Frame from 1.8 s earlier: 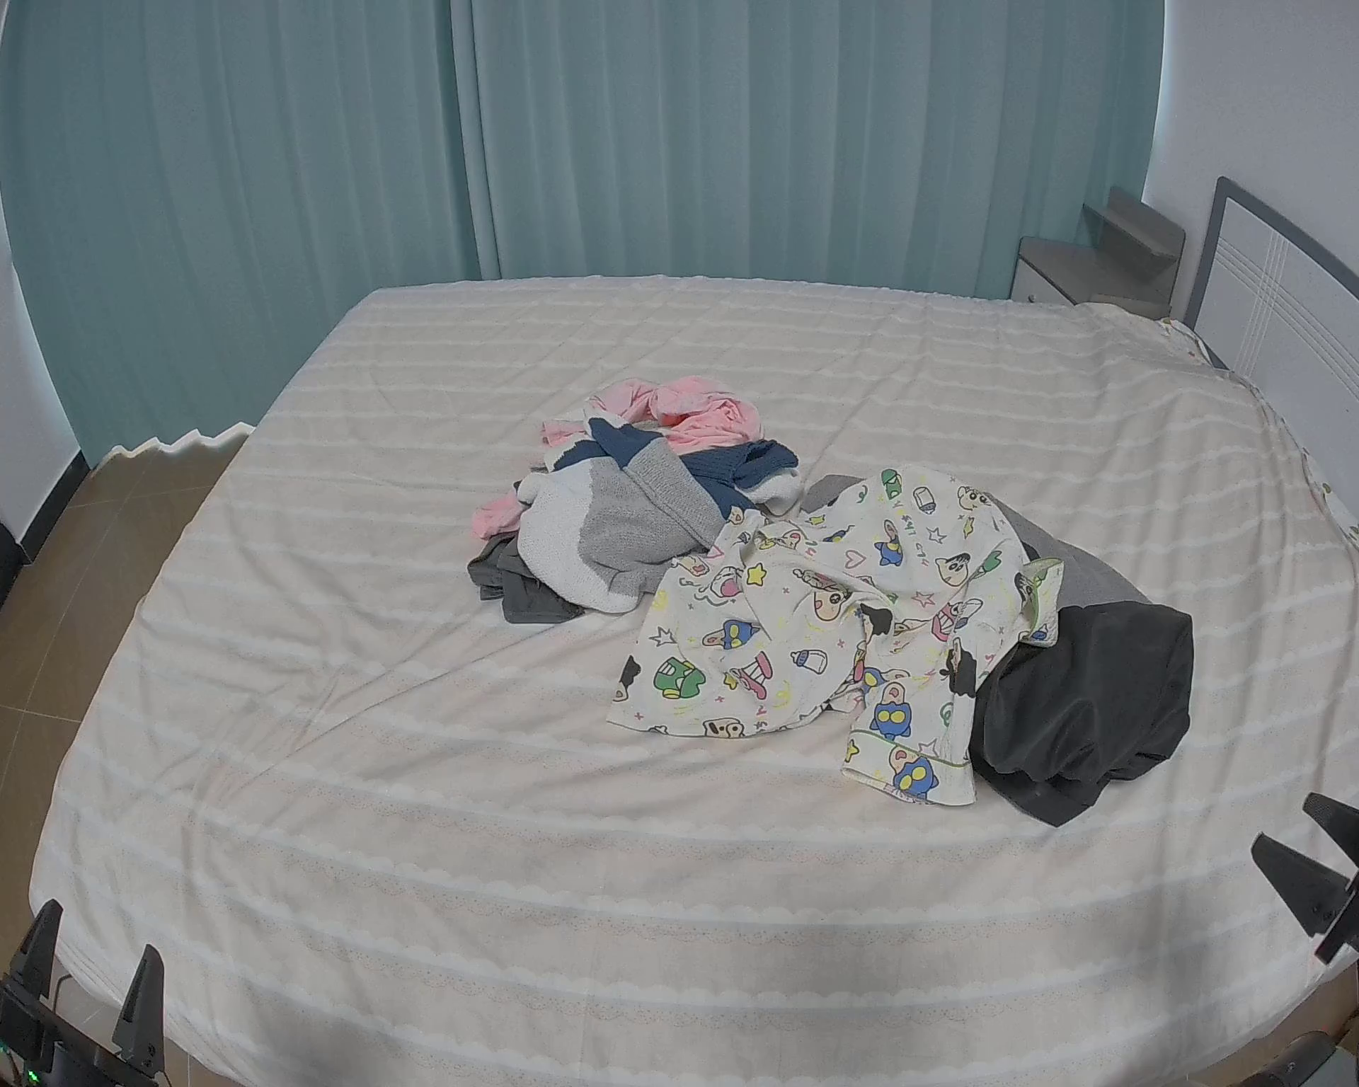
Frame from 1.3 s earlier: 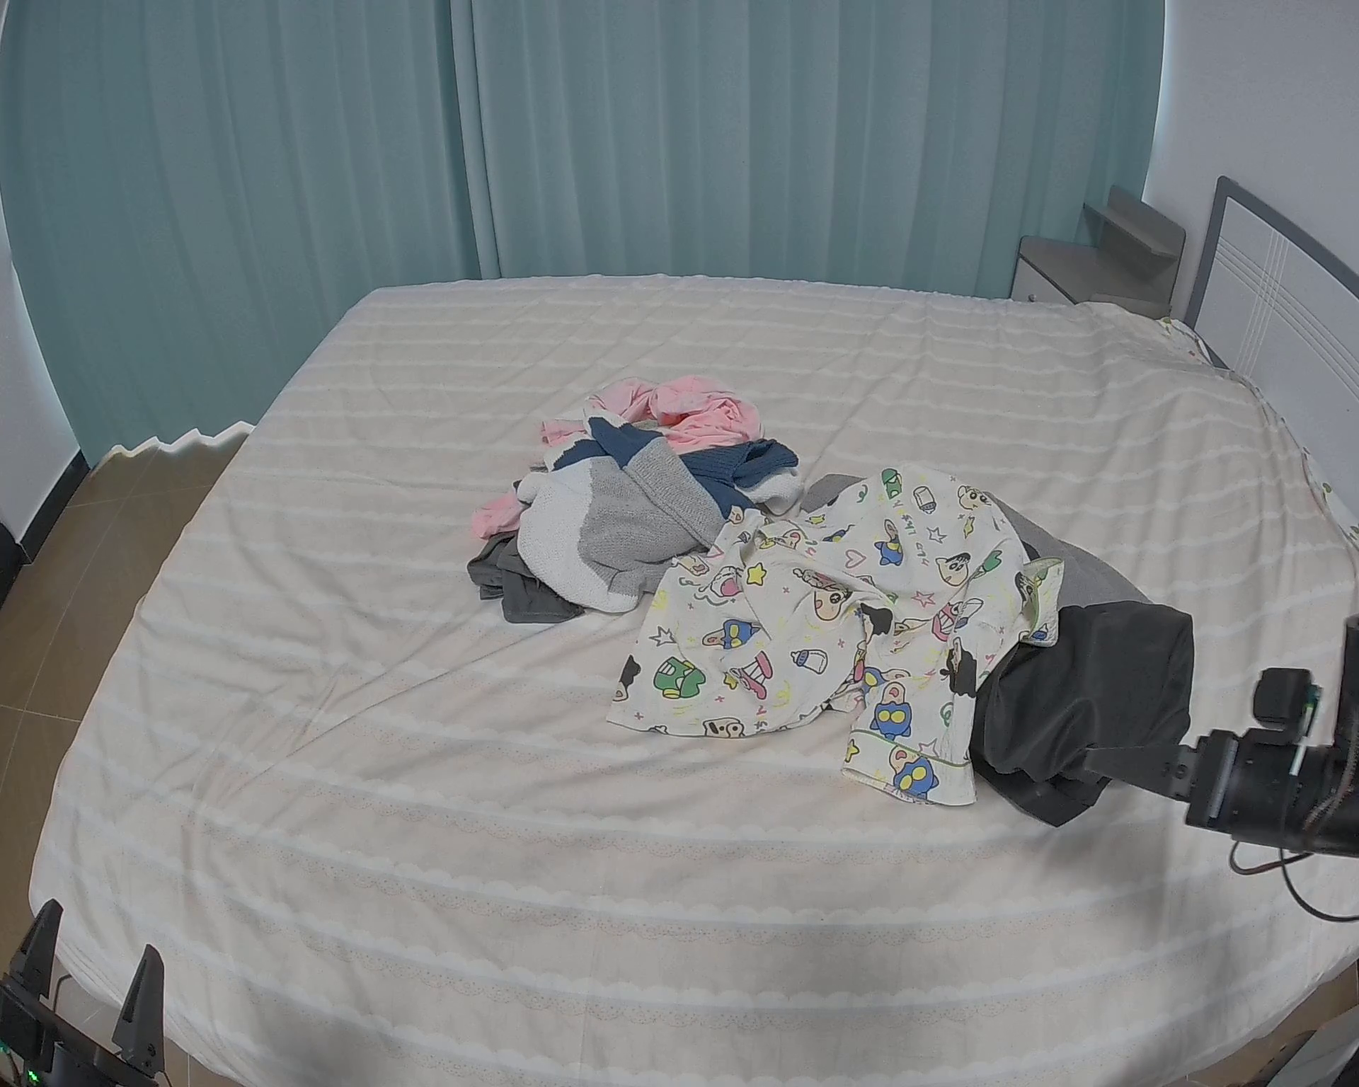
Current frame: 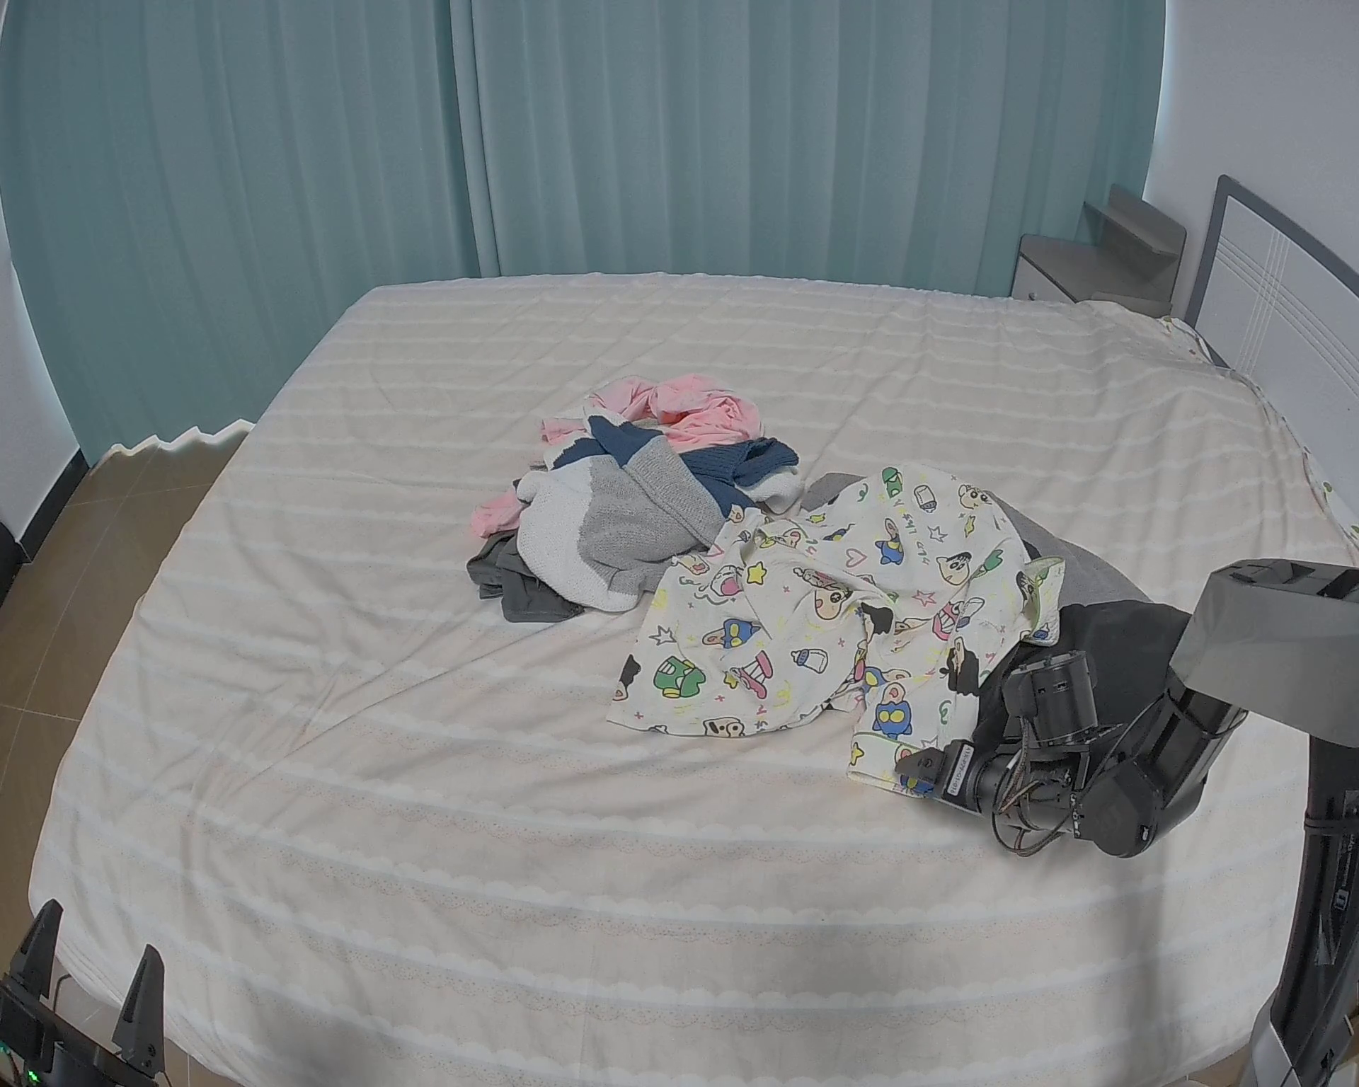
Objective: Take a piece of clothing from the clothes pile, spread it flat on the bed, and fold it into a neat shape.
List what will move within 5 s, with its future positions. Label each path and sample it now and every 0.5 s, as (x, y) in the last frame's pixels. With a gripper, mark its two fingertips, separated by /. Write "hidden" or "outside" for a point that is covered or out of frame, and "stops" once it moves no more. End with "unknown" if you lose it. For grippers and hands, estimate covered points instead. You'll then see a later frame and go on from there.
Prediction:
cartoon print pajama shirt: (845, 616) (845, 616) (845, 616) (849, 622) (852, 629) (854, 638) (861, 652) (881, 667) (913, 654) (888, 607) (878, 595)
robot's left gripper: (57, 911)/(148, 956) (57, 911)/(148, 956) (57, 911)/(148, 956) (57, 911)/(148, 956) (57, 911)/(150, 958) (40, 892)/(127, 944) outside/(49, 852) (195, 683)/(255, 819) (488, 840)/(573, 976) (572, 876)/(665, 985) (585, 837)/(696, 915)
robot's right gripper: (900, 755)/(974, 787) (910, 722)/(983, 756) (877, 711)/(946, 742) (908, 754)/(912, 756) (910, 752)/(914, 755) (950, 706)/(954, 708) (962, 647)/(966, 650) (1019, 510)/(1022, 513) (1009, 364)/(1010, 370) (910, 255)/(913, 263) (876, 217)/(879, 226)

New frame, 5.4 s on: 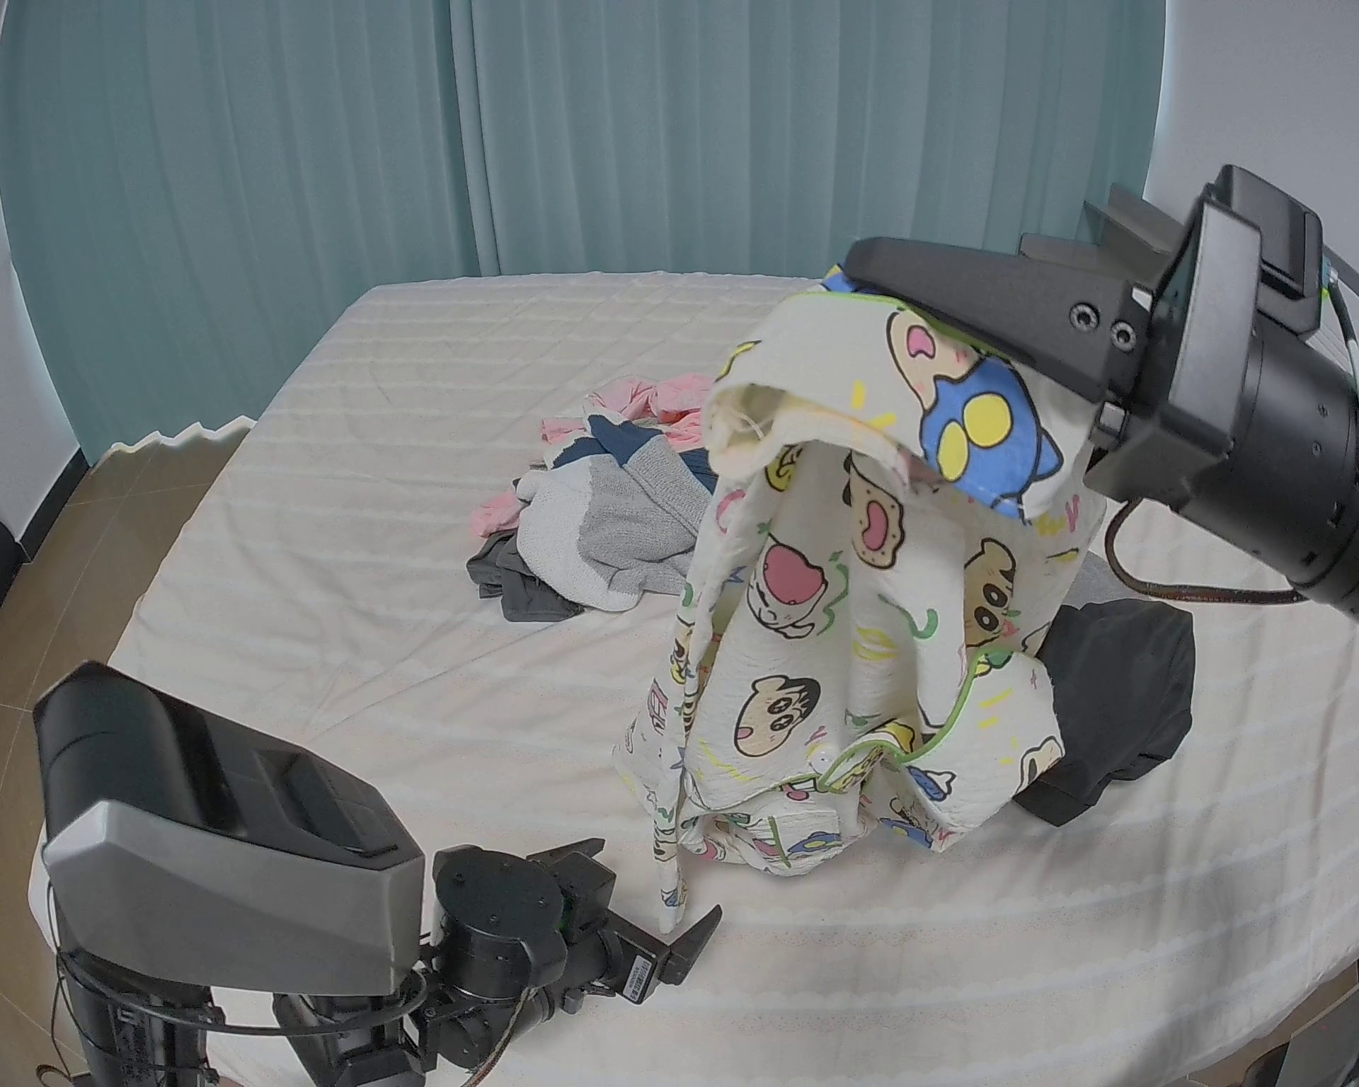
cartoon print pajama shirt: (871, 586) (875, 586) (872, 599) (869, 611) (866, 624) (794, 575) (721, 525) (692, 524) (692, 539) stops
robot's left gripper: (598, 842)/(709, 904) (606, 804)/(717, 853) (646, 810)/(650, 812) (562, 677)/(567, 678) (388, 474)/(392, 473) (202, 236)/(206, 232) (135, 258)/(138, 254) (132, 271)/(135, 267) (133, 276)/(137, 272) (131, 278)/(134, 274) (121, 283)/(124, 279)
robot's right gripper: (869, 216)/(873, 225) (876, 214)/(879, 223) (929, 256)/(932, 263) (1036, 265)/(1038, 272) (1135, 258)/(1135, 264) (1176, 224)/(1177, 229) (1205, 219)/(1205, 224) (1210, 234)/(1210, 239) (1206, 243)/(1206, 248) stops

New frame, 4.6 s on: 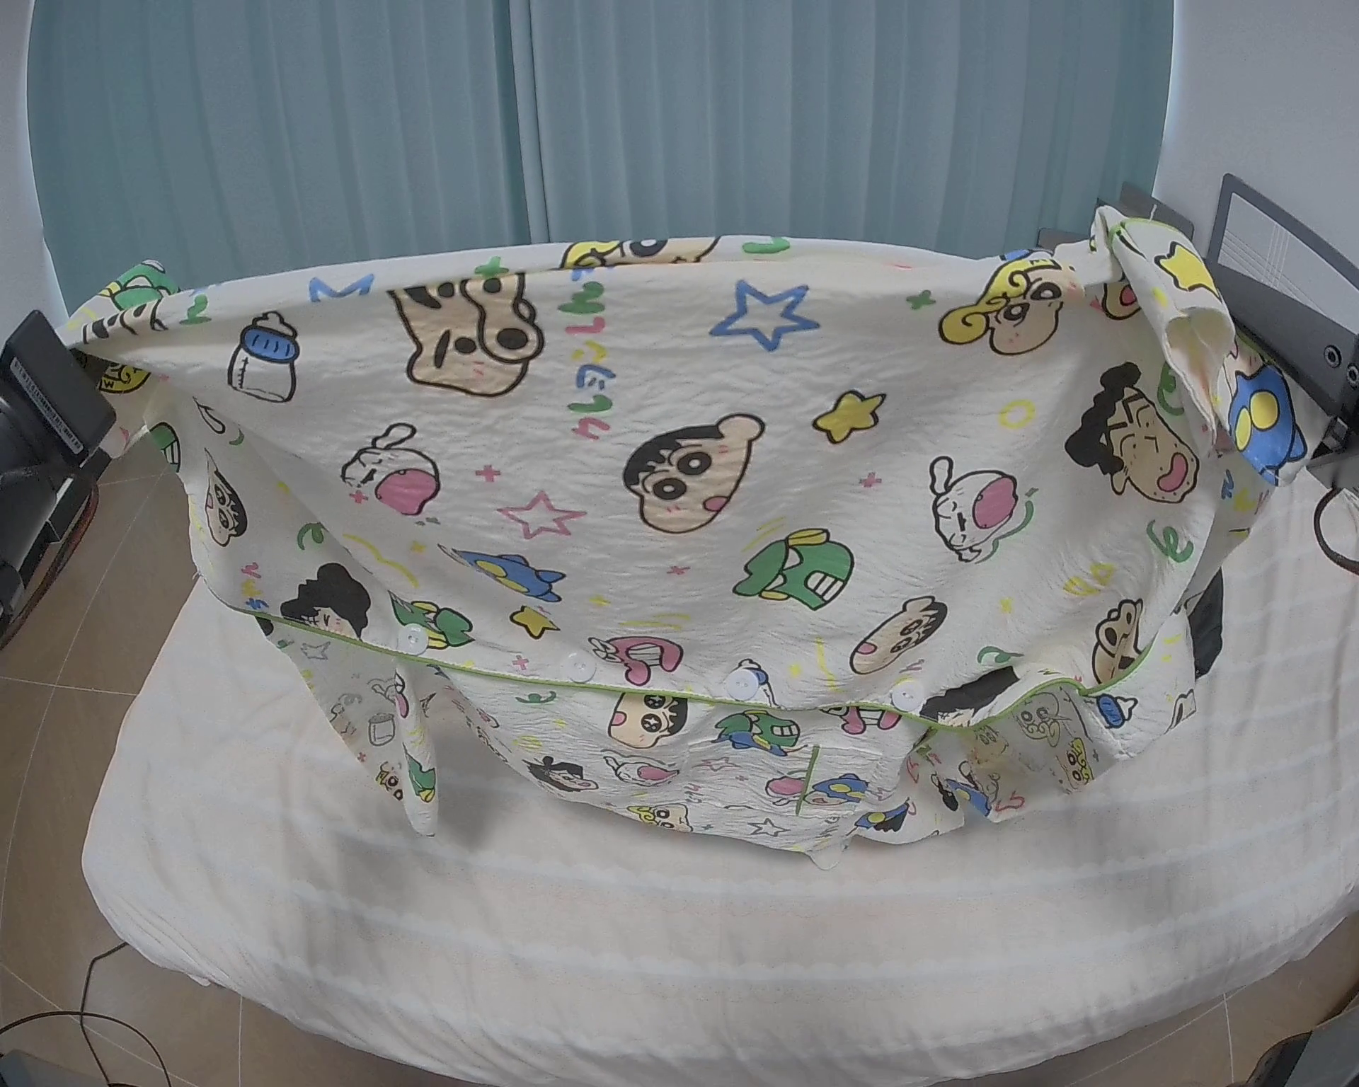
cartoon print pajama shirt: (688, 531) (685, 536) (681, 541) (682, 546) (684, 517) (680, 518) (683, 600) (714, 693) (730, 709) (734, 726) (735, 750)
robot's left gripper: (131, 279)/(134, 275) (120, 286)/(123, 283) (123, 308)/(126, 305) (120, 324)/(123, 322) (102, 327)/(105, 324) (78, 331)/(81, 328) (74, 366)/(77, 363) (161, 534)/(165, 534) (235, 555)/(239, 554) (274, 517)/(278, 516) (332, 503)/(337, 502)
robot's right gripper: (1201, 245)/(1200, 250) (1200, 244)/(1200, 249) (1177, 230)/(1177, 235) (1175, 231)/(1175, 236) (1206, 220)/(1205, 225) (1247, 203)/(1245, 209) (1249, 232)/(1247, 237) (1163, 392)/(1163, 395) (1110, 428)/(1112, 430) (1067, 394)/(1070, 397) (1016, 387)/(1019, 389)

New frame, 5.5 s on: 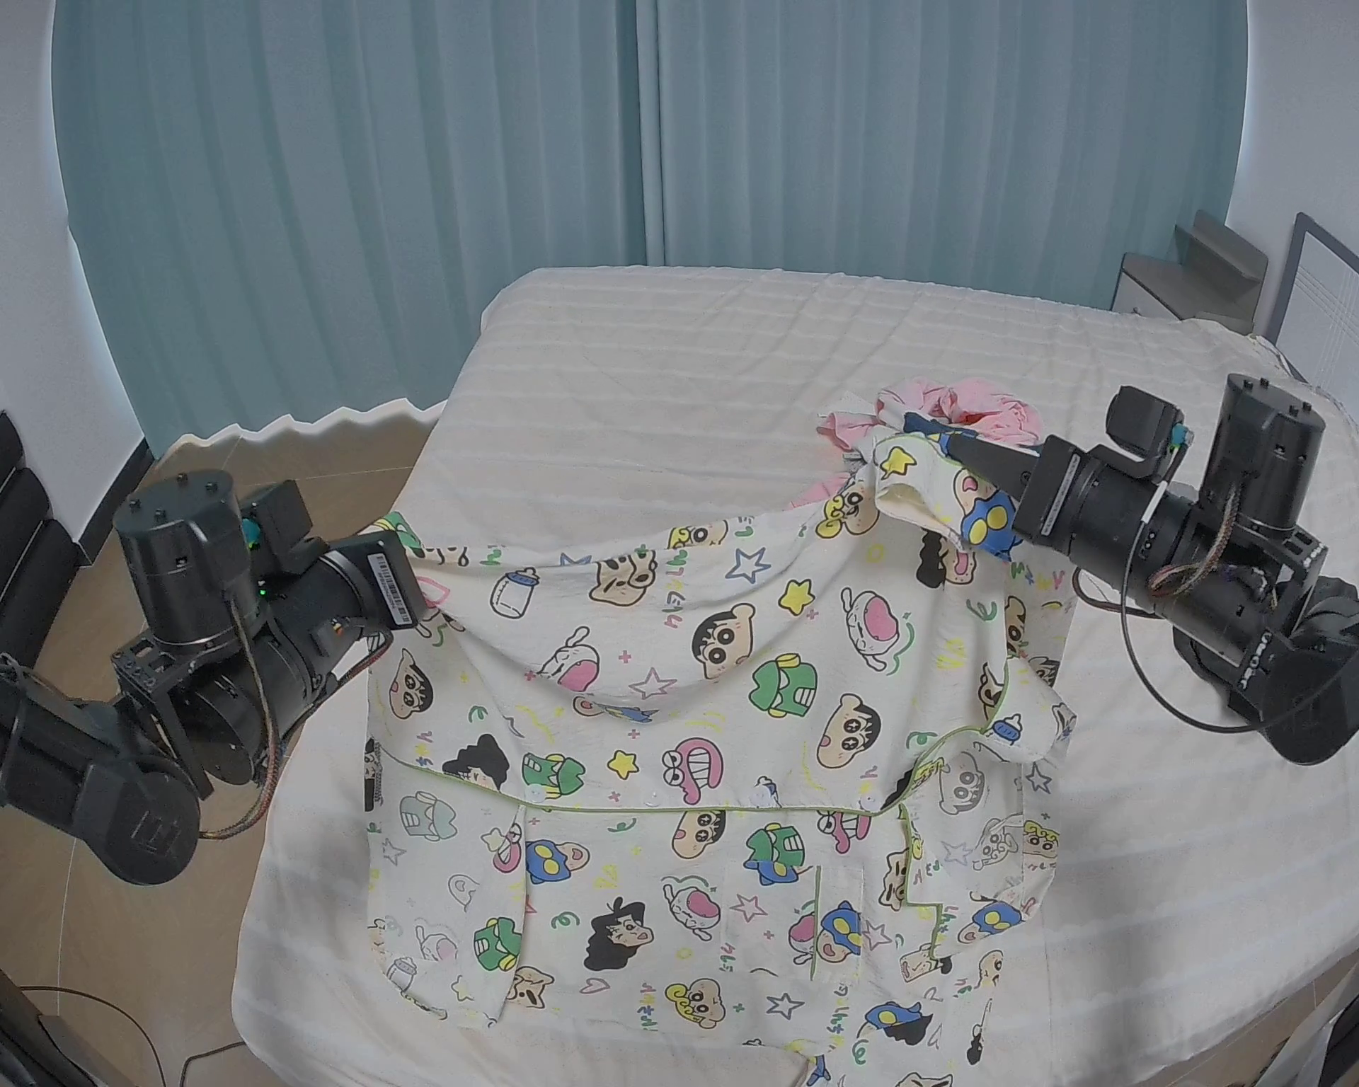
cartoon print pajama shirt: (735, 775) (728, 797) (723, 809) stops
robot's left gripper: (384, 521)/(389, 520) (435, 560)/(439, 559) (447, 553)/(451, 552) (458, 561)/(462, 560) (420, 594)/(496, 564) (381, 584)/(457, 551) (378, 637)/(455, 610) (383, 767)/(455, 747) (393, 878)/(458, 834) (411, 930)/(491, 903) (440, 952)/(523, 926)
robot's right gripper: (954, 431)/(958, 432) (916, 488)/(920, 490) (884, 524)/(888, 526) (876, 542)/(880, 543) (865, 508)/(908, 565) (955, 452)/(975, 527) (966, 521)/(1000, 592) (1004, 627)/(1051, 682) (1020, 648)/(1068, 701) stops

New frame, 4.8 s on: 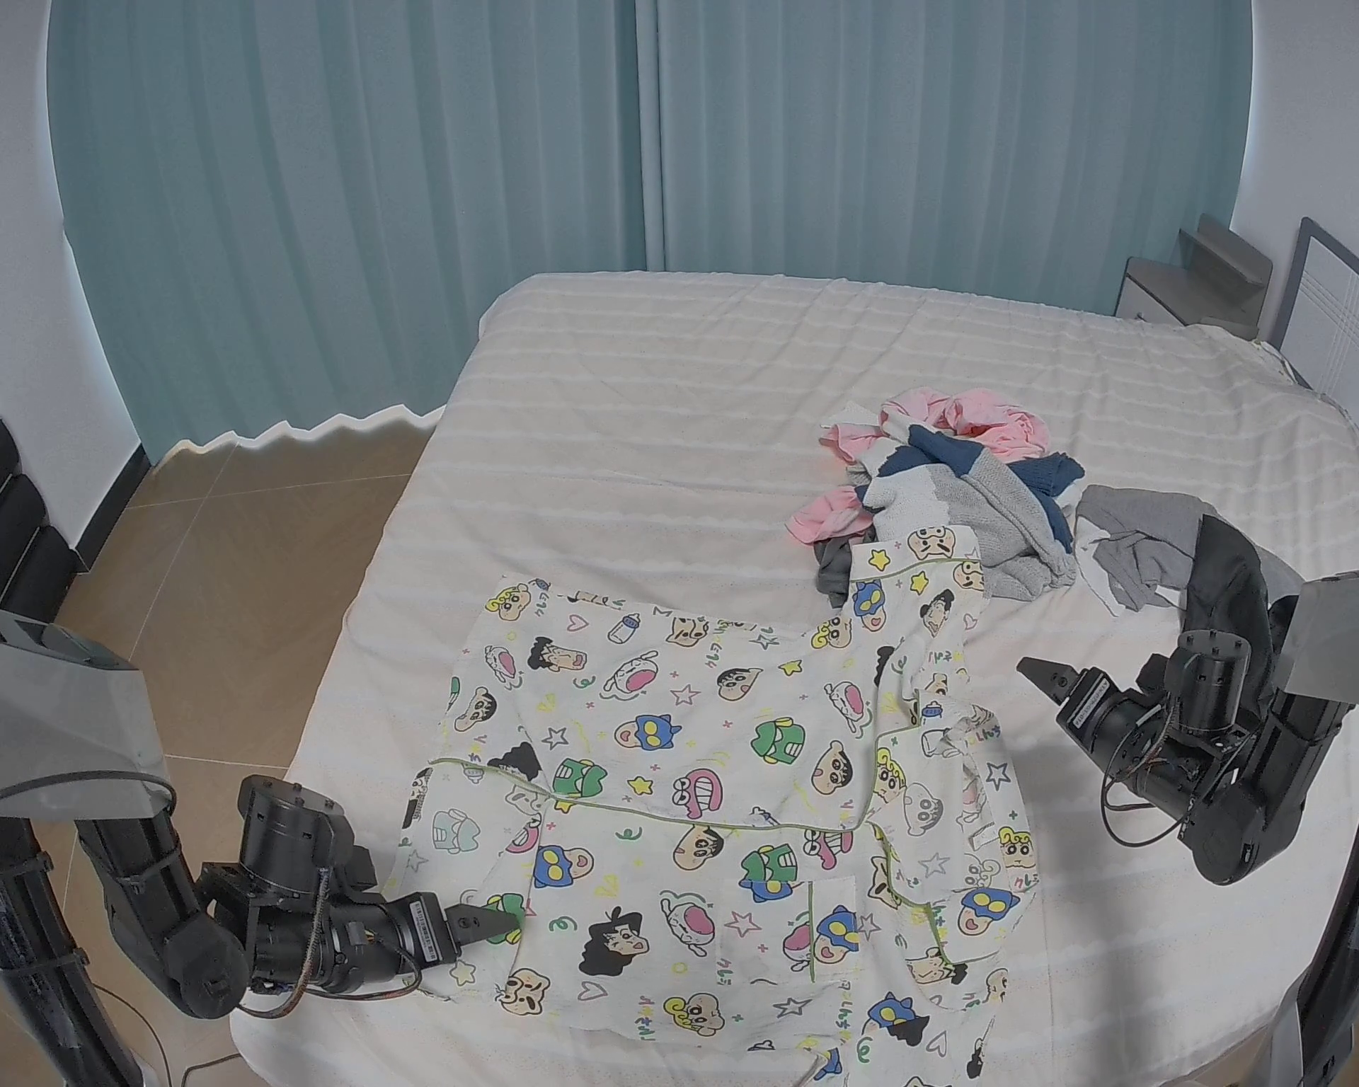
robot's left gripper: (430, 948)/(512, 921) (450, 939)/(533, 912) (473, 940)/(529, 919) (478, 913)/(481, 912) (419, 802)/(422, 801) (372, 757)/(374, 756) (364, 755)/(367, 753) (332, 783)/(386, 731) (350, 863)/(399, 813) (352, 873)/(401, 823) (352, 877)/(402, 828)
robot's right gripper: (1024, 655)/(1072, 708) (1020, 655)/(1068, 707) (1016, 656)/(1064, 709) (1017, 652)/(1065, 705) (1018, 652)/(1066, 705) (1019, 650)/(1067, 703) (1021, 660)/(1070, 712) (996, 725)/(1053, 761) (958, 774)/(1022, 792) (988, 796)/(995, 798) (1038, 781)/(1041, 782)

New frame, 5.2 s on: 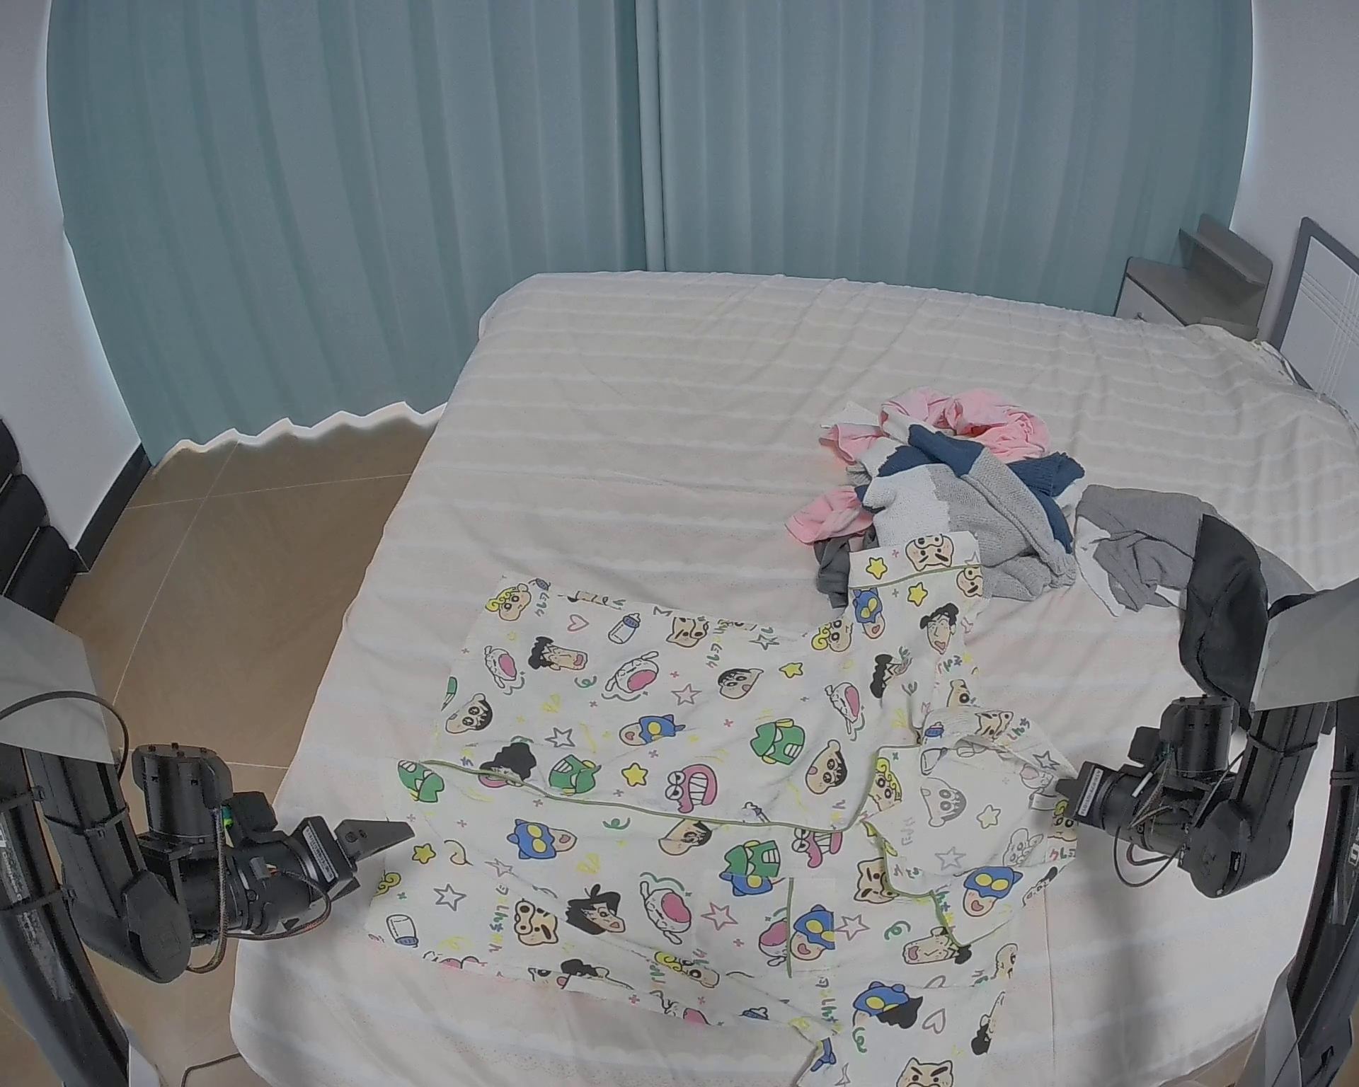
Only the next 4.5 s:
cartoon print pajama shirt: (730, 809) (758, 809) (767, 807) (769, 807) (762, 749) (756, 701) (752, 667) stops
robot's left gripper: (353, 878)/(403, 829) (361, 889)/(412, 842) (372, 908)/(427, 863) (383, 904)/(439, 863) (384, 907)/(439, 864) (392, 911)/(446, 865) (434, 805)/(483, 743) (462, 801)/(516, 740) (457, 778)/(513, 721) (486, 766)/(488, 763)
robot's right gripper: (1062, 774)/(1065, 775) (1097, 762)/(1100, 763) (1101, 732)/(1152, 757) (1086, 737)/(1146, 763) (1084, 773)/(1143, 807) (1062, 794)/(1122, 826) (1017, 807)/(1082, 832) (1006, 804)/(1074, 828) (990, 802)/(1059, 827) (976, 827)/(1045, 857)

